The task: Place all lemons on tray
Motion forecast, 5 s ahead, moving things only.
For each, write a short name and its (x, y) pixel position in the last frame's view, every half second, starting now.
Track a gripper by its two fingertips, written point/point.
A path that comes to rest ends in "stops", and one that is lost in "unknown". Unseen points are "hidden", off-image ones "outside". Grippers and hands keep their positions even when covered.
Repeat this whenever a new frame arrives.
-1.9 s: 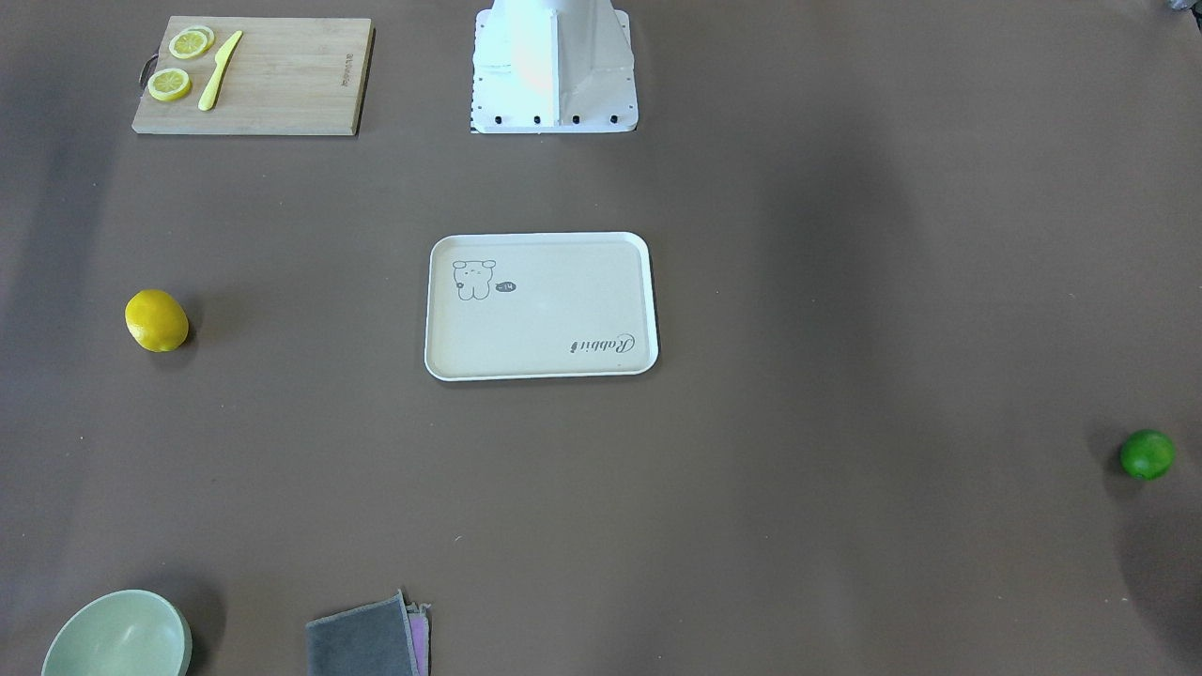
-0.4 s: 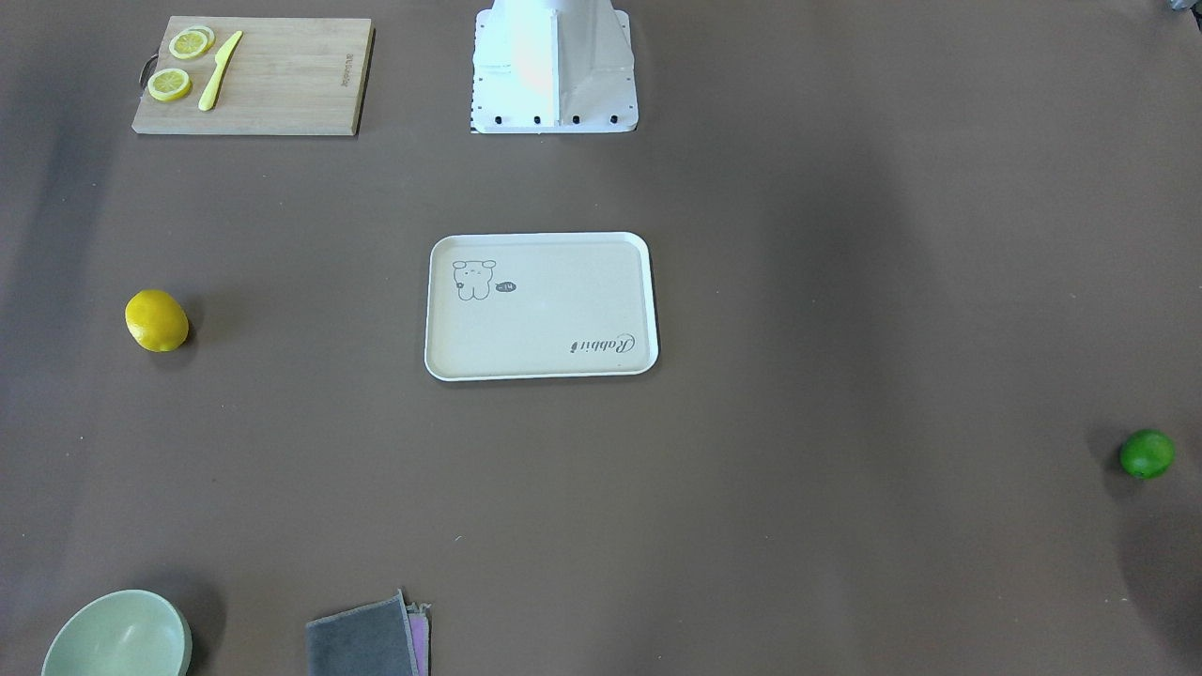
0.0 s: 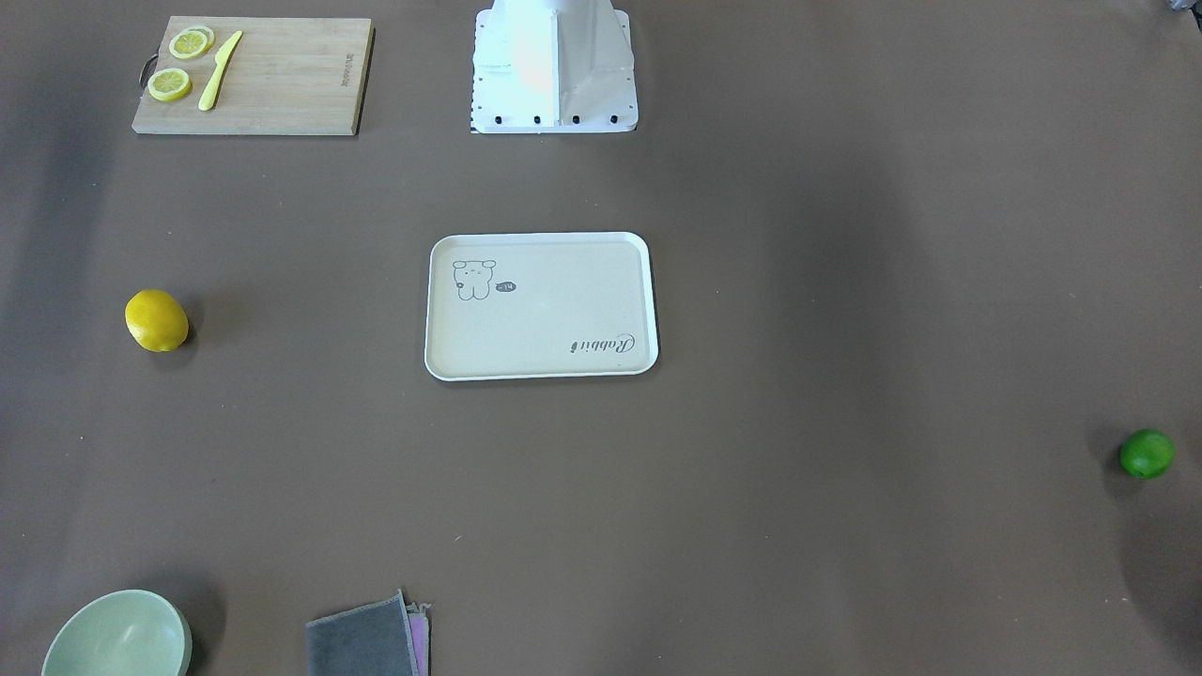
green lime: (1146, 454) (1146, 454) (1146, 454) (1146, 454) (1146, 454) (1146, 454) (1123, 448) (1040, 427) (956, 405) (865, 380) (750, 347)
robot's left gripper: outside outside outside/(1155, 393) outside/(1123, 429) outside/(1130, 431) (1198, 462)/(1120, 429) (1176, 459)/(1116, 432) (1149, 473)/(1107, 454) (1059, 448)/(1018, 433) (846, 363)/(812, 356) (684, 314)/(652, 308)

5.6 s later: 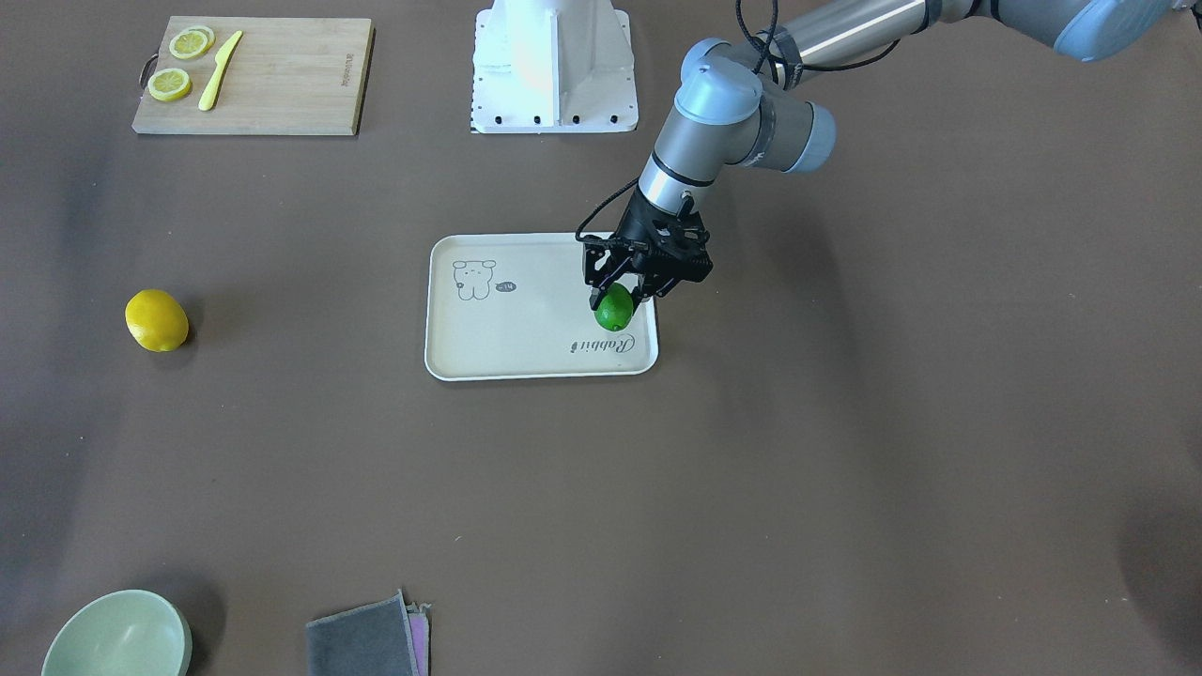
yellow lemon: (156, 319) (156, 319) (156, 319) (156, 319) (156, 319) (156, 319) (211, 316) (313, 311) (408, 307) (434, 315) (460, 323)
robot's left gripper: (630, 308)/(598, 303) (648, 311)/(591, 296) (759, 326)/(694, 304) (935, 351)/(864, 322) (958, 351)/(886, 321) stops
robot's right gripper: outside outside (17, 270)/outside (118, 283)/(38, 309) (183, 287)/(112, 314) (196, 305)/(129, 331) (202, 318)/(153, 338) (289, 320)/(243, 335) (450, 309)/(406, 315) (506, 309)/(460, 310) (519, 307)/(452, 308)

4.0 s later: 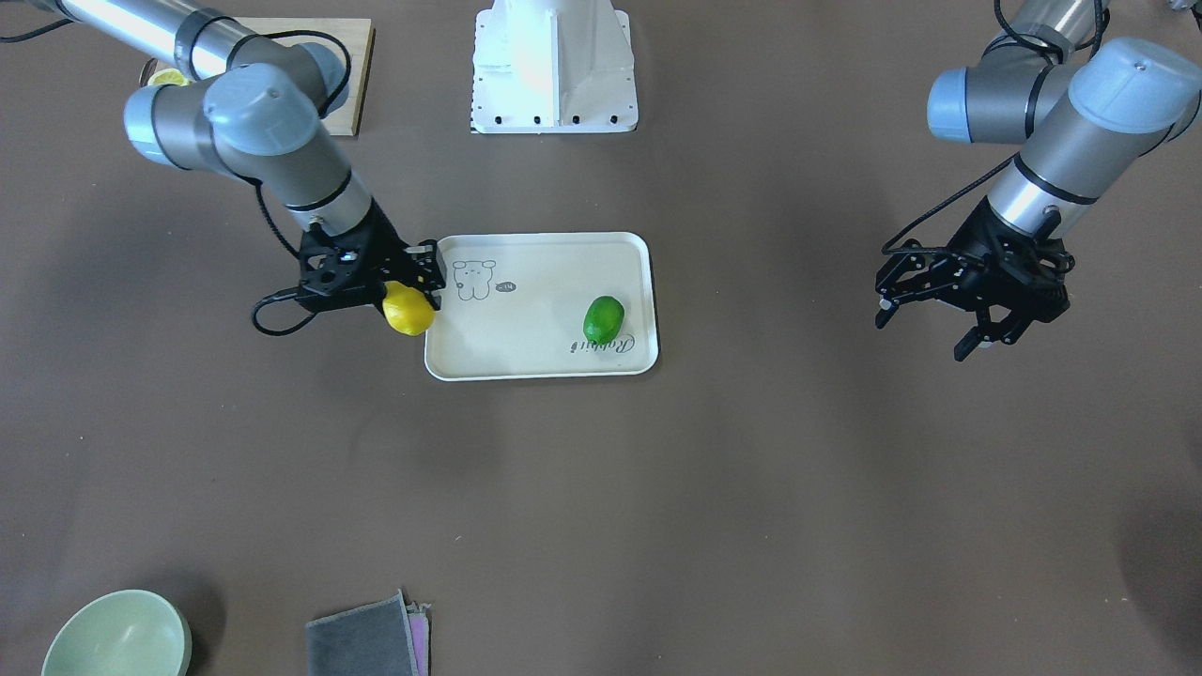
yellow lemon: (406, 306) (432, 314) (458, 323) (477, 329) stops
robot's left gripper: (953, 354)/(881, 324) (952, 354)/(880, 324) (950, 353)/(878, 323) (952, 352)/(880, 321) (1047, 356)/(968, 321) outside/(1142, 303) outside outside outside outside outside
robot's right gripper: (439, 309)/(394, 317) (505, 309)/(460, 309) (518, 308)/(452, 309) (499, 316)/(428, 319) (351, 351)/(272, 363) (94, 344)/(3, 365) outside outside outside outside outside

